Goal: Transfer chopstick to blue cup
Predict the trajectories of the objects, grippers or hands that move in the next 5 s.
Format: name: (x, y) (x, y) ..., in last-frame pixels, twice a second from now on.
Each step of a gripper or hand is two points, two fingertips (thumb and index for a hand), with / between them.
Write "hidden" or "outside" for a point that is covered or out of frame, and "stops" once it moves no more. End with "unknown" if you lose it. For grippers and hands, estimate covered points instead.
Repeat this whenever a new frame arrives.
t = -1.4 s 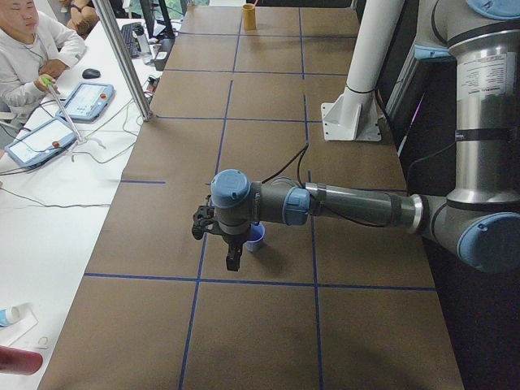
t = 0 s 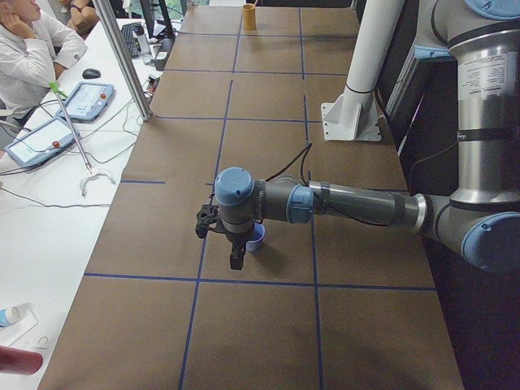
blue cup: (254, 236) (254, 236) (254, 236) (254, 236) (251, 217) (241, 164) (245, 133) (254, 110) (257, 107) stops
hand on the left: (11, 18)/(4, 15) (14, 23)/(5, 18) (17, 28)/(6, 21) stops
robot's left gripper: (240, 265)/(245, 237) (246, 266)/(251, 239) (251, 258)/(256, 233) (251, 262)/(256, 240) (247, 246)/(248, 236) (243, 179)/(243, 178) (254, 123)/(254, 122) (258, 109)/(257, 109) (261, 113)/(261, 113) (262, 115)/(261, 109) (257, 99)/(255, 84)

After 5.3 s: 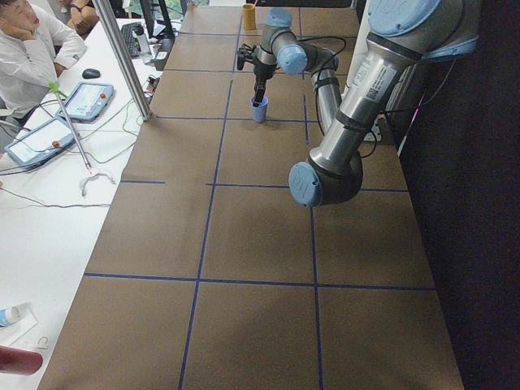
robot's left gripper: (256, 104)/(257, 88) (254, 123)/(257, 108) (254, 127)/(257, 112) stops
robot's right gripper: (266, 8)/(263, 2) outside outside (256, 5)/outside (258, 9)/(259, 3) (259, 8)/(259, 7) (256, 2)/(256, 1) outside outside (257, 8)/(257, 8) (265, 37)/(266, 37)

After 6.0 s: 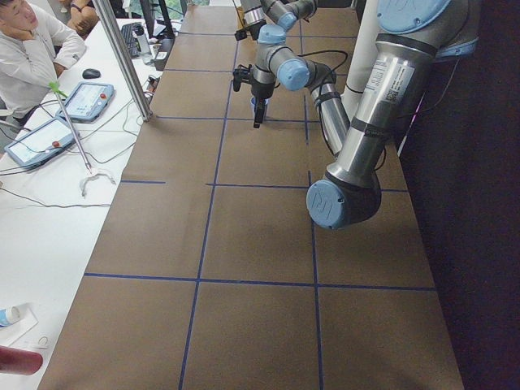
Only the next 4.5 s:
hand on the left: (18, 32)/(5, 24) (18, 32)/(5, 24) (18, 32)/(5, 24) (18, 32)/(5, 24) (18, 31)/(5, 23) (20, 28)/(10, 20) (24, 23)/(19, 15) (29, 18)/(28, 10) (33, 16)/(36, 9) (36, 18)/(40, 11)
robot's left gripper: (257, 128)/(258, 112) (257, 128)/(258, 112) (257, 127)/(258, 112) (259, 139)/(261, 123) (254, 159)/(260, 143) (241, 185)/(251, 167) (229, 218)/(238, 195) (228, 246)/(236, 221) (231, 253)/(239, 226) (237, 258)/(244, 230)
robot's right gripper: (273, 69)/(273, 69) (270, 78)/(271, 78) (261, 76)/(267, 72) (241, 39)/(249, 37) (241, 18)/(244, 14) (257, 1)/outside outside stops

